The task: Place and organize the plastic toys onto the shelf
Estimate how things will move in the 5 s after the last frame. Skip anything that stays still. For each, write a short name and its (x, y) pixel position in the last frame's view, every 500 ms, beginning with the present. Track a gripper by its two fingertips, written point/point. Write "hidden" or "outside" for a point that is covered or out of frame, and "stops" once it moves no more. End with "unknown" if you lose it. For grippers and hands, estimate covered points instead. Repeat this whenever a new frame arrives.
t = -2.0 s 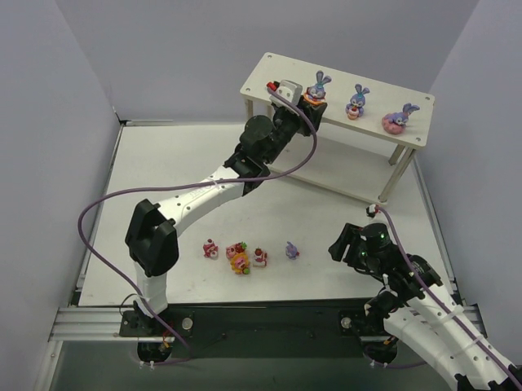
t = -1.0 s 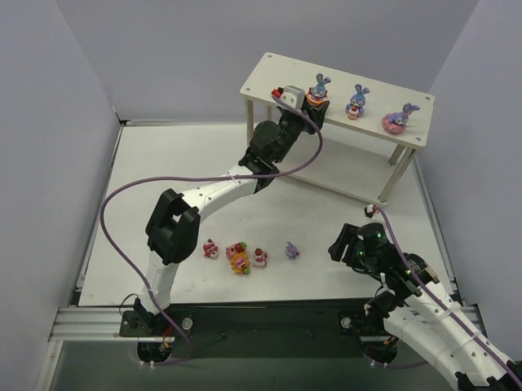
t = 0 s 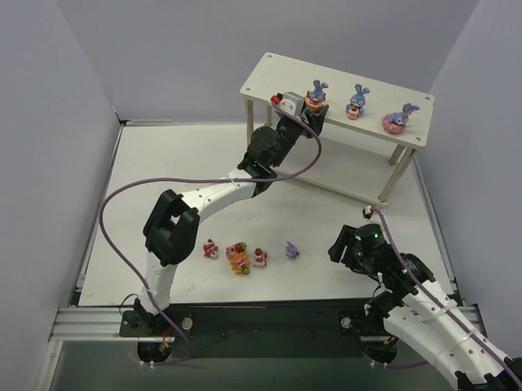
blue bunny toy in orange cup: (316, 95) (316, 95) (314, 94) (313, 90) (317, 85) (319, 84) (320, 83) (319, 82) (318, 84) (315, 89) (315, 90)
robot's left gripper: (309, 96)/(328, 104) (306, 97)/(329, 107) (306, 102)/(319, 108) (306, 99)/(319, 105) (309, 95)/(321, 101) (310, 94)/(323, 100) (310, 93)/(323, 99) (310, 94)/(321, 99) (308, 96)/(319, 102) (306, 96)/(322, 105) (295, 98)/(321, 113)

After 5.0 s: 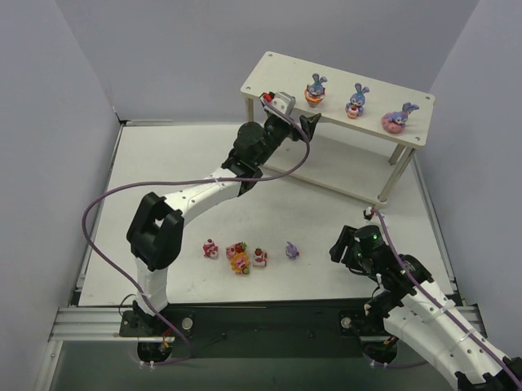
small purple bunny toy: (292, 251) (292, 251) (292, 251) (292, 251) (292, 251) (292, 251) (292, 251) (293, 244) (297, 183) (271, 98) (274, 83)
robot's left gripper: (294, 99)/(320, 114) (259, 139)/(286, 148) (253, 195)/(278, 203) (265, 239)/(283, 253) (280, 245)/(293, 264) (285, 242)/(297, 262) (288, 246)/(297, 260) (289, 244)/(297, 253) (293, 175)/(305, 181) (264, 92)/(278, 95) (269, 85)/(282, 89)

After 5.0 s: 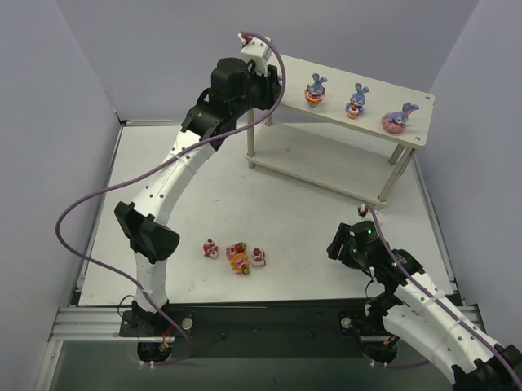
robot's left gripper: (269, 85)/(283, 89) (262, 85)/(275, 89) (264, 83)/(276, 88) (265, 82)/(276, 86) (262, 81)/(278, 86) (258, 79)/(282, 88) (249, 84)/(275, 93) (201, 121)/(231, 127) (177, 200)/(206, 200) (178, 214)/(207, 218) (186, 219)/(213, 225)
robot's right gripper: (327, 250)/(340, 253) (326, 251)/(339, 254) (326, 251)/(338, 255) (326, 251)/(338, 255) (325, 251)/(337, 255) (325, 252)/(338, 256) (323, 253)/(339, 257) (319, 252)/(336, 255) (279, 269)/(295, 261) (261, 265)/(272, 253) (251, 258)/(257, 244)

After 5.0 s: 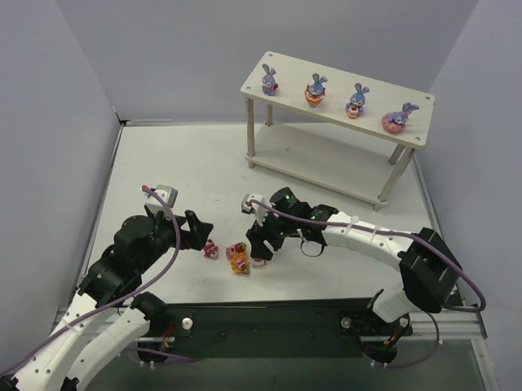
pink and white cake bear toy: (258, 257) (258, 257) (256, 250) (272, 234) (282, 229) (282, 229) (281, 228) (281, 226) (285, 222) (293, 226) (299, 231)
robot's right gripper: (250, 255)/(256, 241) (252, 263)/(256, 251) (250, 246)/(251, 244) (267, 226)/(272, 225) (276, 227)/(292, 225) (275, 223)/(289, 216) (273, 227)/(282, 218) (275, 225)/(284, 217) (278, 217)/(281, 215) (294, 221)/(299, 221) (293, 219)/(313, 223)

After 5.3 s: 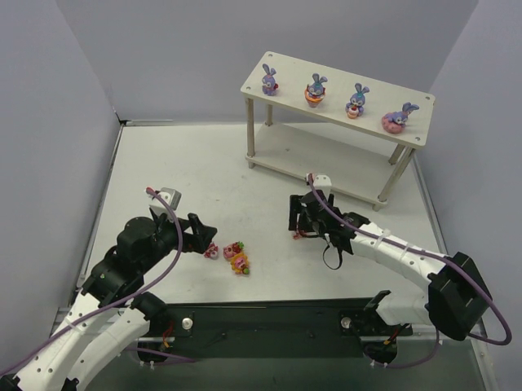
pink and white cake bear toy: (299, 231) hidden hidden hidden hidden hidden hidden hidden hidden (358, 185) (358, 185)
robot's right gripper: (290, 219)/(309, 218) (290, 229)/(306, 225) (294, 226)/(302, 225) (325, 200)/(334, 201) (345, 186)/(354, 188) (350, 183)/(358, 185) (352, 180)/(360, 183) (351, 181)/(365, 184) (346, 177)/(364, 181) (285, 219)/(301, 212) (238, 268)/(249, 254)

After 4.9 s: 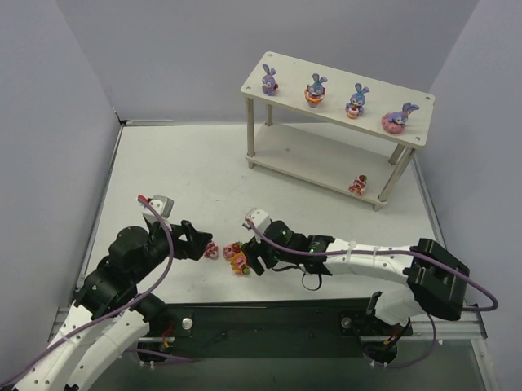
yellow flower bear toy: (240, 263) (240, 263) (240, 263) hidden hidden hidden hidden hidden hidden hidden (328, 176)
robot's left gripper: (187, 228)/(212, 234) (179, 229)/(205, 235) (181, 229)/(206, 235) (181, 229)/(207, 235) (182, 228)/(208, 234) (188, 228)/(213, 234) (198, 227)/(221, 232) stops
robot's right gripper: (246, 263)/(258, 249) (226, 268)/(237, 253) (226, 271)/(241, 252) (229, 267)/(241, 254) (239, 259)/(246, 252) (274, 210)/(283, 206) (302, 173)/(312, 171) (315, 161)/(324, 160) (320, 162)/(329, 162) (320, 164)/(333, 164) (317, 164)/(336, 164)

